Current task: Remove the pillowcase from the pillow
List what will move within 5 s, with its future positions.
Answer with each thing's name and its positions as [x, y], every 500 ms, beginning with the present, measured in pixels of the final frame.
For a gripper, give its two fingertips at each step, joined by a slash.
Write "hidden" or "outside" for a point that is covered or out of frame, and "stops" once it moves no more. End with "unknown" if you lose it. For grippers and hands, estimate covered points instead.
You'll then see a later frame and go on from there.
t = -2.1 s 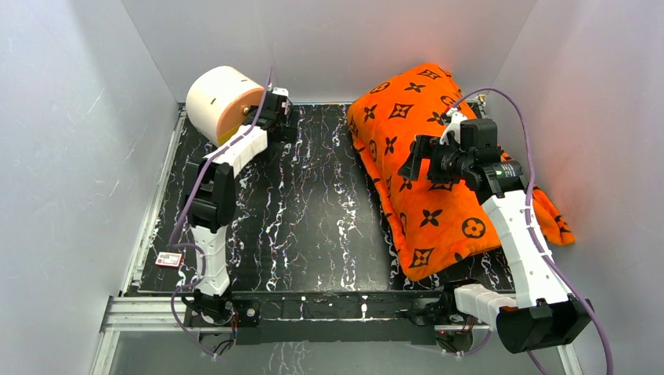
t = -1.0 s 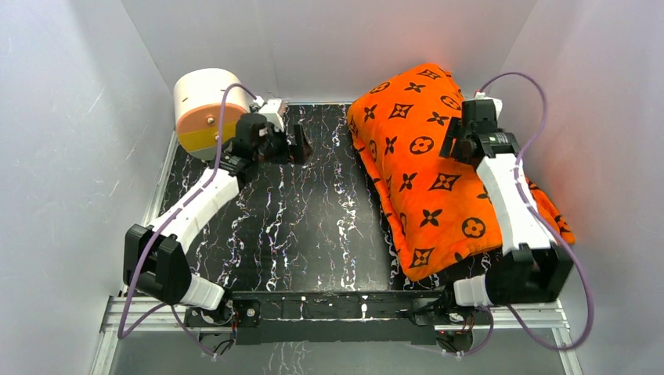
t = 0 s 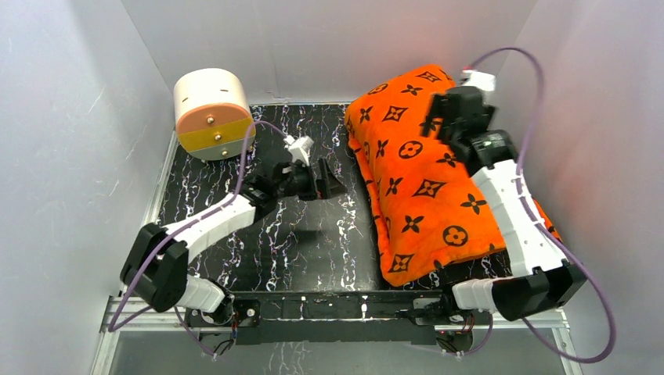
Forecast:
orange patterned pillowcase: [432, 178] [425, 177] [411, 180] [387, 186] [373, 184] [345, 193] [335, 200] [335, 205] [347, 207] [360, 193] [363, 189]
robot's left gripper: [328, 192]/[349, 191] [375, 207]/[394, 209] [371, 211]/[373, 211] [332, 218]/[333, 218] [309, 212]/[335, 212] [259, 195]/[290, 189] [246, 203]/[278, 196] [261, 218]/[292, 212] [304, 209]/[332, 212] [315, 142]/[343, 144] [243, 167]/[275, 161]
robot's right gripper: [430, 127]/[463, 134] [420, 167]/[439, 174] [413, 159]/[440, 165] [412, 168]/[435, 177] [411, 126]/[411, 126] [319, 177]/[319, 177] [309, 193]/[323, 184] [386, 151]/[414, 152] [387, 193]/[398, 196] [382, 211]/[400, 217] [341, 189]/[362, 180]

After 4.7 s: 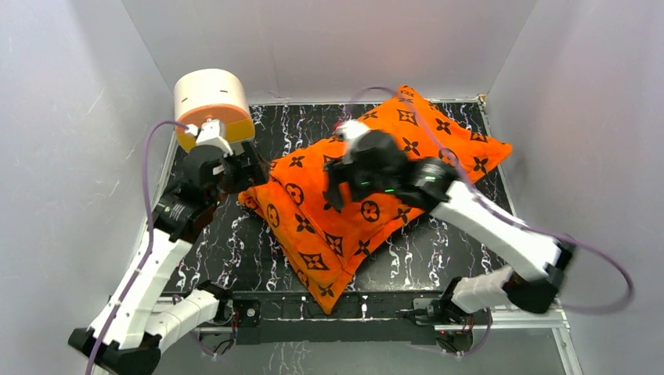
orange patterned pillowcase: [363, 189] [363, 189] [366, 187] [370, 185] [373, 184] [375, 184] [376, 183] [373, 184] [371, 184] [366, 188] [363, 190]
robot's left gripper: [238, 172]/[270, 164] [219, 216]/[248, 201] [239, 216]/[266, 203] [259, 202]/[283, 191] [292, 198]/[313, 191] [291, 204]/[292, 204] [280, 213]/[282, 212] [297, 178]/[321, 175] [304, 196]/[309, 196] [277, 226]/[278, 225] [282, 226]/[283, 225]
robot's right gripper: [326, 195]/[347, 184] [310, 205]/[317, 201] [304, 213]/[316, 204] [325, 187]/[325, 187] [330, 185]/[330, 185] [343, 169]/[343, 169] [364, 188]/[364, 188] [359, 188]/[359, 188] [362, 188]/[362, 188] [357, 192]/[357, 192] [297, 184]/[311, 176]

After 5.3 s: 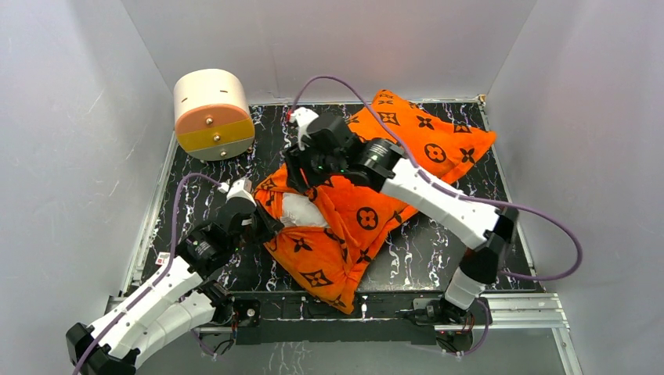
robot's left gripper: [282, 225]/[283, 225] [280, 225]/[281, 224] [272, 222]/[273, 221] [254, 184]/[285, 179] [260, 188]/[277, 187] [268, 188]/[293, 186] [272, 200]/[273, 200] [253, 224]/[254, 224] [244, 193]/[266, 181] [257, 218]/[276, 206] [260, 225]/[277, 215]
robot's right gripper: [288, 183]/[304, 173] [295, 179]/[298, 177] [332, 160]/[332, 160] [328, 175]/[328, 175] [330, 177]/[330, 177] [330, 177]/[330, 177] [335, 173]/[335, 173] [345, 172]/[345, 172] [333, 178]/[344, 176] [317, 225]/[336, 216] [341, 235]/[341, 234]

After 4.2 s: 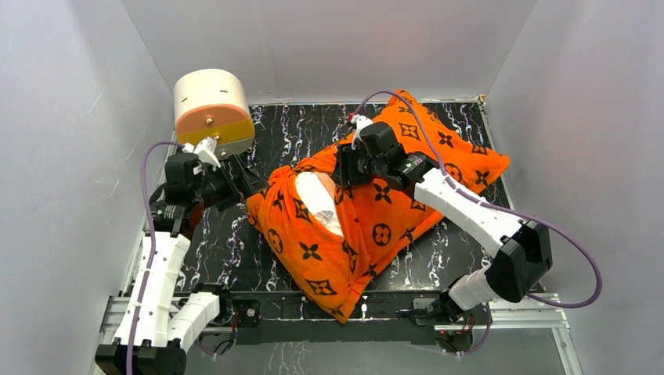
robot's left gripper: [247, 195]/[268, 183] [258, 221]/[277, 209] [260, 225]/[277, 215] [287, 220]/[309, 214] [305, 232]/[329, 227] [297, 232]/[299, 232] [280, 241]/[282, 240] [284, 243]/[285, 242] [280, 240]/[281, 239] [285, 238]/[287, 238] [289, 240]/[290, 240]
robot's right gripper: [331, 180]/[344, 177] [319, 228]/[338, 219] [341, 234]/[341, 234] [343, 224]/[343, 224] [339, 219]/[339, 219] [360, 206]/[360, 206] [374, 210]/[374, 210] [349, 215]/[363, 213] [357, 210]/[357, 210] [380, 211]/[380, 211] [351, 206]/[372, 202]

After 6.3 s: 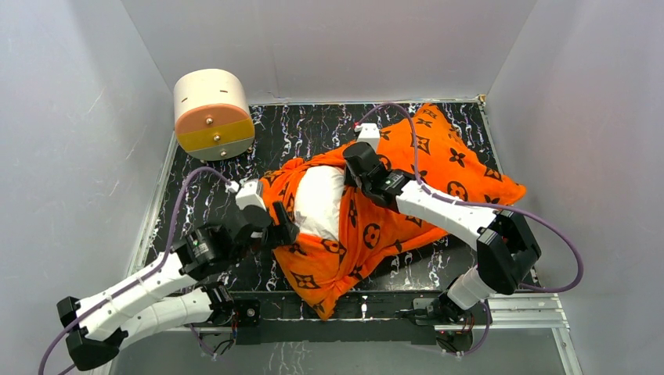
orange patterned pillowcase: [382, 203] [381, 204] [380, 205] [377, 208] [373, 215] [373, 215] [373, 215] [373, 215] [373, 215] [377, 217] [380, 218]
white pillow: [378, 203] [377, 204] [376, 205] [373, 208] [369, 214] [369, 214] [369, 214] [369, 214] [369, 214] [374, 216] [377, 216]
robot's left gripper: [275, 232]/[298, 228] [268, 195]/[303, 195] [275, 202]/[296, 201] [263, 200]/[264, 200] [265, 213]/[266, 212] [266, 210]/[267, 209] [265, 210]/[266, 209] [263, 211]/[264, 210] [258, 209]/[259, 208] [260, 193]/[266, 191] [265, 194]/[284, 192]
robot's right gripper: [349, 171]/[349, 171] [345, 175]/[345, 175] [345, 177]/[345, 177] [349, 177]/[349, 177] [335, 180]/[337, 179] [295, 172]/[311, 162] [284, 205]/[301, 188] [299, 197]/[299, 197] [309, 201]/[309, 201] [312, 205]/[312, 205] [307, 203]/[307, 203]

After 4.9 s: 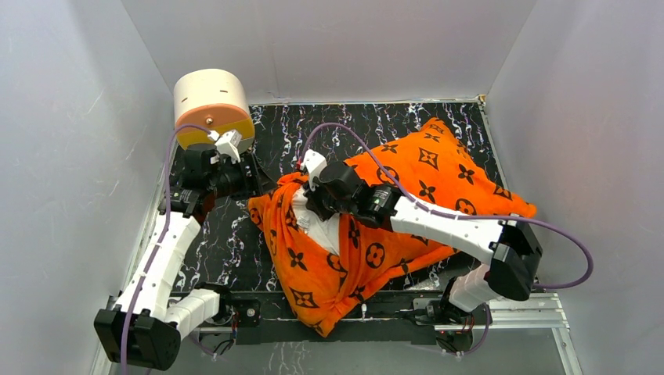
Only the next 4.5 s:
robot's left gripper: [261, 187]/[277, 185] [278, 201]/[298, 200] [273, 197]/[274, 197] [264, 204]/[265, 203] [268, 197]/[269, 196] [267, 198]/[268, 198] [260, 196]/[261, 195] [231, 194]/[234, 191] [258, 187]/[272, 179] [287, 201]/[291, 200]
robot's right gripper: [309, 204]/[309, 204] [307, 202]/[307, 202] [310, 201]/[310, 201] [310, 204]/[310, 204] [290, 205]/[305, 189] [286, 217]/[296, 201] [301, 201]/[301, 201] [315, 201]/[315, 201] [309, 200]/[309, 200] [309, 200]/[309, 200]

